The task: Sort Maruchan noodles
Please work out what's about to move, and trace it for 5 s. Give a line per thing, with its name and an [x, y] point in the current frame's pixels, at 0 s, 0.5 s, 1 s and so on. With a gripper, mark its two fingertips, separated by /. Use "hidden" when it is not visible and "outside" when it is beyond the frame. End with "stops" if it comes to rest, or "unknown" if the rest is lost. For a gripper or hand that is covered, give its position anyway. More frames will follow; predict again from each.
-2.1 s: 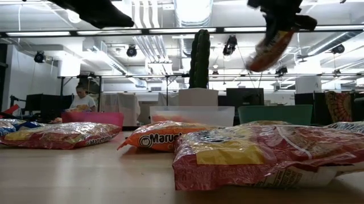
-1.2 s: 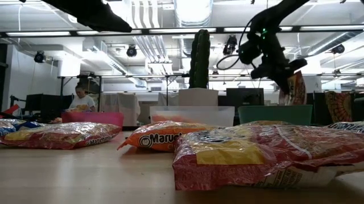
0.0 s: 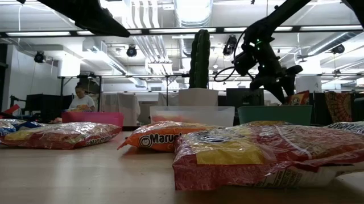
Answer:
blue ramen packet: [266, 131] [266, 131] [266, 131] [266, 131] [266, 131] [266, 131] [267, 125] [267, 119] [265, 107] [255, 75] [252, 73]
robot's left gripper: [128, 35]/[125, 33] [128, 33]/[125, 31] [132, 23]/[129, 21] [134, 19]/[131, 17] [134, 19]/[131, 17] [134, 19]/[131, 17] [134, 19]/[131, 17] [134, 18]/[131, 16] [135, 23]/[133, 18] [165, 5]/outside [199, 18]/[195, 1]
robot's right gripper: [285, 103]/[291, 99] [276, 82]/[284, 81] [251, 39]/[259, 44] [273, 61]/[277, 69] [281, 113]/[280, 107] [263, 124]/[262, 118] [262, 133]/[262, 126] [265, 129]/[265, 129] [264, 91]/[264, 91] [245, 50]/[245, 50] [239, 52]/[239, 52]

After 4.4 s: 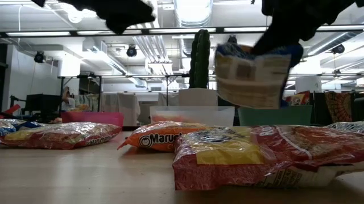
blue ramen packet: [255, 75] [253, 73] [250, 71] [246, 68] [238, 60] [197, 68] [148, 80] [100, 92] [100, 86] [114, 75] [105, 90]
robot's left gripper: [156, 15]/[154, 7] [195, 11]/outside [209, 41]/[208, 30] [228, 49]/[230, 42] [218, 36]/[218, 36] [147, 36]/[147, 36] [83, 71]/[83, 71] [87, 77]/[88, 77] [101, 62]/[101, 62] [110, 63]/[111, 63] [104, 79]/[104, 79]
robot's right gripper: [250, 54]/[250, 54] [239, 53]/[239, 53] [239, 48]/[239, 48] [238, 45]/[238, 45] [238, 22]/[237, 29] outside [241, 14]/[242, 27] [239, 22]/[241, 33] [239, 23]/[241, 33] stops

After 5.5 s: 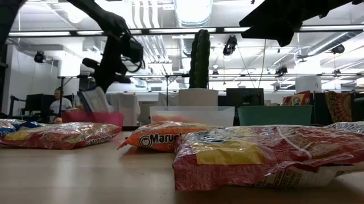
blue ramen packet: [95, 104] [94, 109] [94, 113] stops
robot's left gripper: [99, 95]/[99, 95] [91, 100]/[92, 101] [91, 93]/[95, 97] [120, 72]/[124, 75] [131, 35]/[128, 32] [133, 25]/[127, 21] [134, 29]/[129, 25] [134, 30]/[129, 26] [134, 30]/[129, 26] [134, 42]/[129, 39] [141, 68]/[136, 68]
robot's right gripper: [240, 25]/[242, 34] [240, 25]/[241, 34] [240, 24]/[241, 34] [244, 42]/[244, 52] [221, 81]/[223, 93] [192, 50]/[194, 65] [193, 50]/[194, 65] [193, 51]/[194, 66] [192, 52]/[194, 67] [189, 71]/[195, 86] [229, 93]/[239, 100]

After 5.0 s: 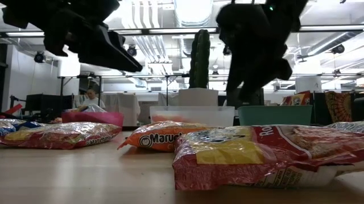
orange chicken ramen packet: [173, 137] [173, 137] [175, 136] [176, 136] [177, 134] [176, 128] [175, 124] [173, 122] [177, 101] [200, 66] [225, 72]
robot's left gripper: [141, 68]/[136, 68] [138, 74]/[131, 73] [134, 118]/[129, 119] [139, 141]/[136, 143] [137, 144]/[134, 146] [137, 144]/[134, 146] [138, 142]/[135, 144] [135, 137]/[132, 139] [129, 85]/[126, 85] [133, 14]/[132, 13] [132, 15]/[131, 15]
robot's right gripper: [229, 93]/[239, 100] [225, 104]/[239, 113] [206, 106]/[230, 124] [205, 113]/[228, 135] [182, 117]/[205, 144] [165, 94]/[180, 120] [169, 102]/[176, 113] [172, 103]/[173, 103] [173, 86]/[173, 86] [191, 46]/[191, 47] [219, 65]/[219, 65]

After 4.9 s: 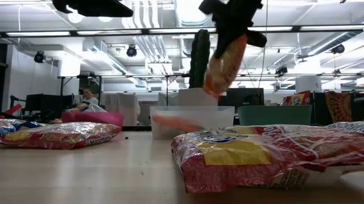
orange chicken ramen packet: [225, 67] [224, 94] [224, 101] [223, 105] stops
dark red ramen packet: [272, 158] [272, 158] [272, 158] [272, 158] [272, 158] [272, 158] [254, 153] [231, 147] [208, 140] stops
robot's left gripper: [132, 14]/[131, 14] [131, 18]/[130, 18] [131, 18]/[130, 19] [131, 18]/[130, 18] [131, 20]/[130, 20] [130, 28]/[130, 27] [131, 48]/[130, 47] [134, 48]/[132, 47] [149, 98]/[146, 98] [163, 123]/[160, 125] [167, 141]/[165, 143]
robot's right gripper: [217, 59]/[217, 59] [216, 86]/[217, 86] [216, 100]/[216, 100] [212, 97]/[220, 98] [221, 64]/[231, 69] [243, 44]/[246, 54] [254, 91]/[253, 95] [212, 136]/[212, 136] [230, 79]/[230, 79] [249, 106]/[249, 106] [240, 124]/[250, 132]

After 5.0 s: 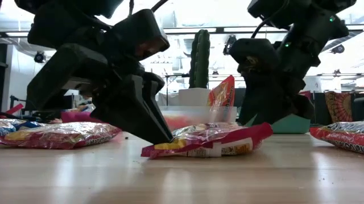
dark red ramen packet: [209, 140] [208, 139] [207, 138] [204, 132] [197, 117] [194, 94] [200, 38] [231, 38] [267, 80] [278, 104] [278, 113]
robot's left gripper: [167, 141]/[165, 143] [162, 152]/[159, 155] [161, 153]/[158, 156] [162, 153]/[159, 155] [160, 144]/[156, 146] [147, 67]/[144, 68] outside outside outside [130, 0]/outside [130, 0]/outside
robot's right gripper: [240, 124]/[250, 132] [226, 113]/[246, 134] [213, 108]/[233, 133] [188, 105]/[202, 140] [193, 116]/[196, 124] [189, 68]/[190, 72] [201, 9]/[201, 12] [246, 25]/[247, 26] [266, 70]/[267, 70] [272, 95]/[274, 95] [272, 109]/[278, 107]

